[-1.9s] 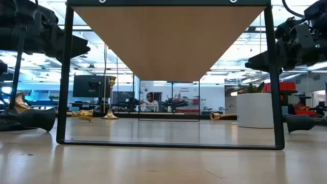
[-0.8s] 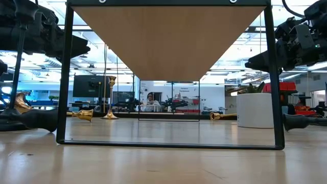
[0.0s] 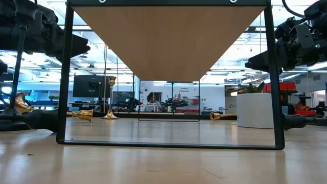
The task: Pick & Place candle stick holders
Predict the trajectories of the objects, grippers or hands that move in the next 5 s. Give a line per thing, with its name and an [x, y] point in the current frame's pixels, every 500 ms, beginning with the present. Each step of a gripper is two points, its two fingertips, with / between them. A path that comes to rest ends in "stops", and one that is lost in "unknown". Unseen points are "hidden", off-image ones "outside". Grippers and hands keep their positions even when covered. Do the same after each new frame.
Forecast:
gold candlestick holder: [111, 99] [111, 99] [111, 99] [111, 99] [111, 99] [111, 99] [111, 99] [110, 99] [109, 99] [107, 74] [104, 43]
robot's left gripper: [94, 47]/[92, 41] [89, 53]/[93, 49] [87, 64]/[92, 63] [91, 76]/[97, 75] [97, 83]/[102, 83] [105, 89]/[110, 90] [110, 97]/[116, 98] [113, 99]/[115, 99] [114, 99]/[114, 99] [114, 77]/[114, 77] [117, 34]/[117, 34]

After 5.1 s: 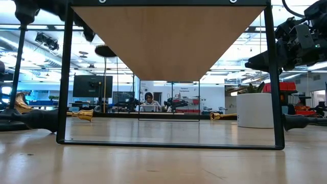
robot's left gripper: [119, 25]/[119, 25] outside outside outside outside outside outside outside outside [91, 48]/[91, 47] [62, 73]/[60, 70]

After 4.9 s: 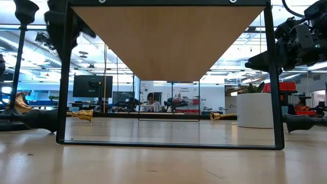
gold candlestick holder: [52, 110] [52, 110] [52, 110] [52, 110] [52, 110] [56, 107] [65, 100] [74, 92] [83, 68] [93, 33] hidden
robot's left gripper: [67, 67]/[65, 64] [48, 94]/[47, 91] [42, 107]/[41, 105] [48, 109]/[47, 107] [43, 116]/[43, 115] [45, 116]/[45, 115] [45, 115]/[45, 115] [60, 107]/[60, 107] [90, 64]/[90, 64] [109, 28]/[109, 28] outside

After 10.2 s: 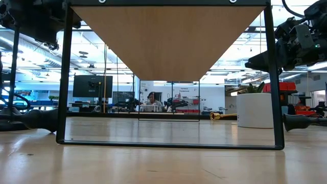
robot's left gripper: outside outside outside outside outside outside outside [89, 1]/outside [53, 7]/outside [42, 17]/outside [42, 33]/[20, 16]

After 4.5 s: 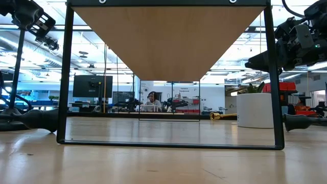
black candlestick holder: [17, 67] [17, 67] [17, 67] [19, 67] [28, 68] [59, 54] [86, 29] [99, 17] hidden hidden hidden
robot's left gripper: [42, 17]/outside [42, 33]/[20, 16] [38, 44]/[14, 27] [40, 56]/[23, 45] [50, 53]/[49, 53] [76, 38]/[75, 38] [94, 4]/[94, 3] [123, 7]/[123, 7] [150, 22]/[150, 22] [170, 32]/[170, 32] [173, 39]/[173, 39]

